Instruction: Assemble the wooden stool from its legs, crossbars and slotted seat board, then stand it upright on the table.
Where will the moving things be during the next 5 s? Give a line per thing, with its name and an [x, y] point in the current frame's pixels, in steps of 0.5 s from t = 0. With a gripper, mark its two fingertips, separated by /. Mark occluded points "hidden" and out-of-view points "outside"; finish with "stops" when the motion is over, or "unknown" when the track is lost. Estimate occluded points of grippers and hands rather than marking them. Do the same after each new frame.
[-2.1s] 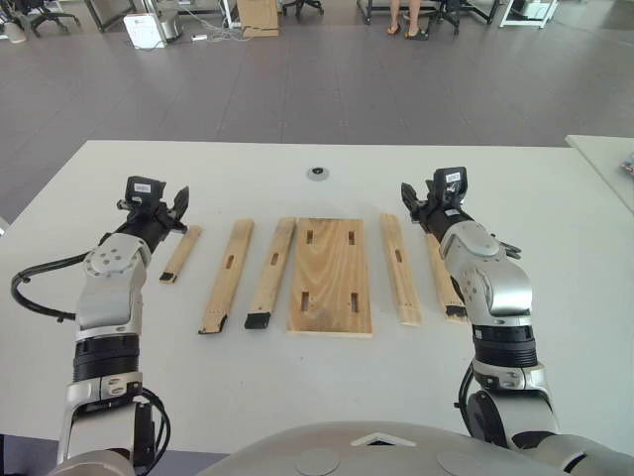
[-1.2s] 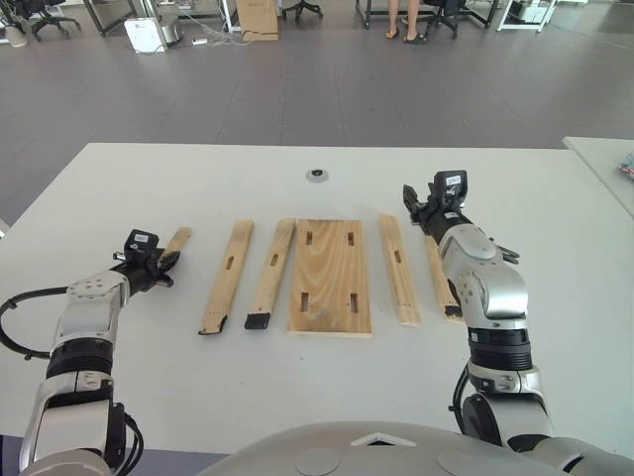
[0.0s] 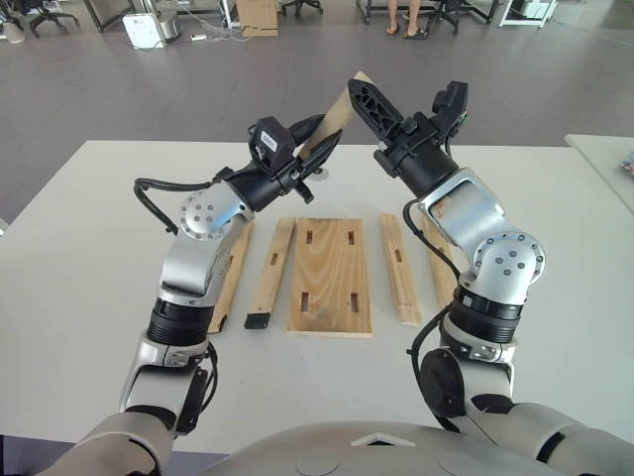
short wooden crossbar: [332, 119] [344, 130] [372, 152] [412, 199] [415, 218] [414, 222] [415, 228] [416, 229] [415, 231] [410, 236] [408, 238]
left gripper: [325, 115]/[342, 130] [338, 125]/[355, 140] [317, 147]/[336, 161] [282, 177]/[303, 191] [273, 182]/[295, 196] [274, 187]/[295, 201] [275, 188]/[296, 202] [277, 188]/[297, 202] [278, 187]/[298, 202] [275, 187]/[297, 201] [272, 187]/[294, 201]
right gripper: [350, 80]/[363, 88] [360, 84]/[372, 90] [376, 118]/[392, 122] [412, 170]/[431, 172] [416, 189]/[434, 191] [416, 193]/[433, 196] [417, 198]/[434, 202] [416, 201]/[433, 205] [414, 204]/[431, 209] [407, 213]/[424, 216] [402, 227]/[421, 228]

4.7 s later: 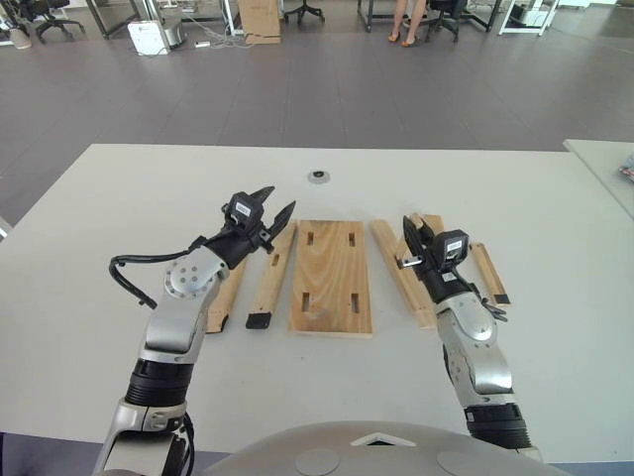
short wooden crossbar: [408, 238] [408, 238] [407, 237] [407, 237] [442, 133] [450, 88] [422, 123] [394, 125] [307, 152] [316, 232] [324, 251]
slotted wooden leg: [403, 273] [403, 272] [404, 271] [404, 270] [384, 166] [361, 125] [340, 169] [326, 177] [253, 176] [250, 227] [261, 245]
left gripper: [274, 186]/[296, 200] [271, 188]/[293, 201] [268, 189]/[290, 201] [265, 190]/[286, 201] [279, 114]/[292, 110] [298, 78]/[305, 68] [317, 107]/[326, 102] [301, 141]/[310, 140] [237, 150]/[247, 154] [235, 198]/[251, 222] [246, 217]/[263, 243]
right gripper: [404, 216]/[422, 219] [401, 235]/[420, 234] [398, 254]/[419, 248] [394, 273]/[417, 263] [383, 187]/[405, 180] [368, 156]/[387, 147] [352, 200]/[368, 181] [363, 201]/[372, 185] [388, 188]/[396, 174] [442, 152]/[456, 142] [442, 149]/[456, 139]

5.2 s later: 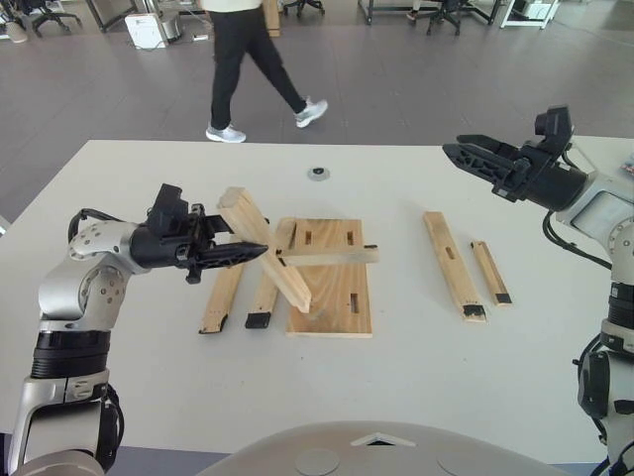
short wooden crossbar: [328, 256] [327, 256] [326, 258] [331, 278] [342, 281] stops
slotted wooden leg: [266, 250] [265, 250] [266, 253] [270, 267] [283, 270] stops
wooden leg with black taped tip: [272, 273] [272, 273] [272, 273] [272, 273] [272, 273] [272, 273] [271, 267] [269, 261] [266, 230] [261, 184] [268, 121]
wooden leg with frayed tape: [227, 276] [227, 276] [227, 276] [227, 276] [227, 276] [227, 276] [226, 276] [224, 276] [218, 274] [209, 272] [202, 270]
left gripper: [252, 222]/[268, 248] [251, 222]/[267, 248] [254, 227]/[270, 252] [259, 242]/[275, 277] [274, 245]/[291, 280] [272, 257]/[287, 289] [265, 258]/[283, 281] [257, 257]/[278, 269] [249, 239]/[270, 247] [240, 212]/[259, 217] [248, 152]/[267, 156]
right gripper: [443, 147]/[457, 137] [443, 147]/[457, 137] [443, 147]/[457, 137] [442, 144]/[456, 134] [441, 148]/[455, 139] [439, 148]/[454, 139] [434, 154]/[449, 145] [427, 161]/[442, 153] [427, 156]/[442, 151] [431, 144]/[446, 140] [458, 108]/[478, 106]

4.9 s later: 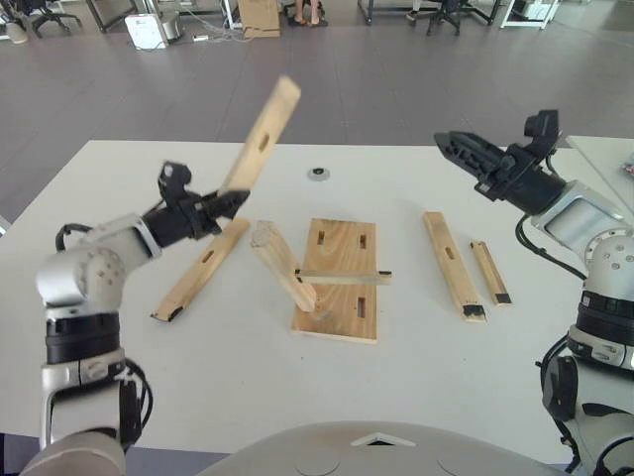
wooden leg with black taped tip: [258, 148] [310, 15] [398, 20] [381, 84] [384, 84] [403, 80] [442, 182] [444, 238] [436, 254] [428, 253] [420, 254]
left gripper: [234, 189]/[250, 192] [307, 0]/[338, 12] [399, 49]/[412, 71] [287, 181]/[312, 196] [315, 153]/[318, 172] [264, 85]/[283, 110] [230, 112]/[235, 130] [222, 128]/[222, 142] [221, 131]/[220, 145] [222, 134]/[221, 148] [225, 136]/[223, 150]
right gripper: [434, 135]/[450, 132] [555, 0]/[589, 0] [480, 0]/[515, 0] [466, 0]/[505, 0] [461, 0]/[501, 0] [471, 0]/[492, 0] [448, 144]/[455, 129] [439, 212]/[442, 190] [433, 227]/[435, 204] [424, 226]/[426, 204] [415, 228]/[417, 206]

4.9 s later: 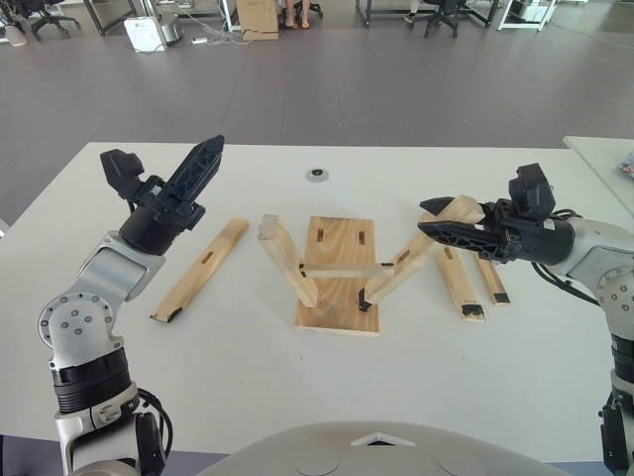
short wooden crossbar: [347, 270] [346, 269] [345, 269] [342, 268] [332, 267] [336, 255] [344, 240] [372, 215] stops
slotted wooden leg: [289, 261] [288, 259] [286, 257] [284, 257] [274, 257] [279, 247] [291, 238] [330, 226] stops
wooden leg with black taped tip: [421, 253] [416, 258] [412, 263] [405, 265] [390, 264] [392, 249] [397, 231] [413, 195] stops
slotted wooden seat board: [339, 276] [339, 276] [339, 276] [337, 276] [329, 272] [330, 262] [333, 252] [344, 237] stops
left gripper: [223, 136]/[221, 150] [233, 139]/[230, 153] [243, 142]/[240, 157] [254, 146]/[251, 161] [258, 149]/[255, 163] [261, 148]/[258, 163] [264, 147]/[261, 162] [268, 145]/[266, 160] stops
right gripper: [417, 225]/[419, 204] [409, 238]/[411, 214] [401, 251]/[404, 223] [391, 255]/[394, 226] [372, 259]/[376, 229] [374, 245]/[384, 210] [376, 208]/[398, 165] [378, 80]/[441, 16] [378, 82]/[441, 24] [377, 84]/[441, 32] [409, 89]/[471, 48]

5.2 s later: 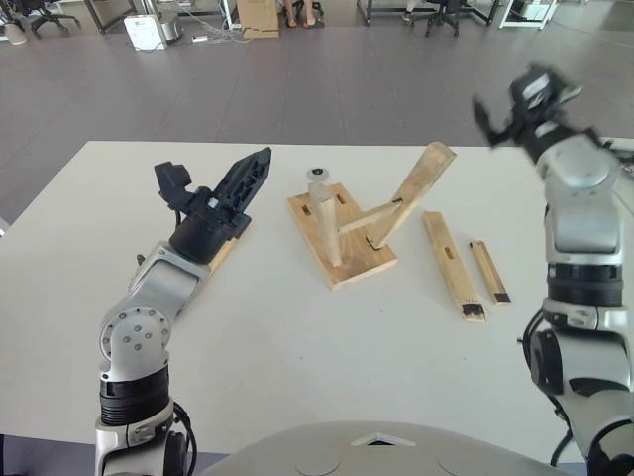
short wooden crossbar: [369, 217] [327, 230] [322, 231] [327, 229] [326, 227] [323, 231] [328, 215] [407, 202] [431, 200] [451, 190] [457, 184]
slotted wooden leg: [327, 224] [276, 228] [272, 228] [279, 225] [278, 223] [275, 225] [282, 209] [391, 220] [423, 224] [480, 200] [494, 193]
wooden leg with black taped tip: [411, 194] [377, 215] [373, 218] [378, 216] [377, 215] [373, 215] [376, 204] [426, 178] [444, 173] [448, 157] [449, 153]
slotted wooden seat board: [342, 235] [320, 241] [318, 243] [323, 241] [322, 238] [319, 238] [324, 225] [354, 232] [365, 235] [389, 232] [397, 230]
wooden leg with torn black tape: [453, 266] [453, 266] [453, 266] [453, 266] [453, 266] [453, 266] [453, 266] [453, 266] [453, 266] [464, 264] [480, 261]
short crossbar with black tip: [490, 273] hidden [490, 273] hidden [490, 273] hidden hidden [490, 273] hidden [492, 273] [506, 271]
left gripper: [270, 148]/[267, 163] [222, 180]/[252, 179] [136, 206]/[170, 193] [208, 141]/[247, 144] [168, 24]/[223, 24] [241, 106]/[276, 111] [221, 89]/[250, 87] [188, 75]/[215, 69] [194, 79]/[221, 72] [197, 86]/[224, 79] [208, 83]/[235, 77]
right gripper: [474, 97]/[530, 65] [384, 215]/[415, 178] [453, 180]/[497, 181] [416, 124]/[475, 113] [441, 21]/[513, 19] [391, 109]/[438, 110] [358, 127]/[399, 128] [507, 46]/[572, 43] [336, 118]/[389, 96] [383, 228]/[418, 208] [344, 235]/[373, 211]

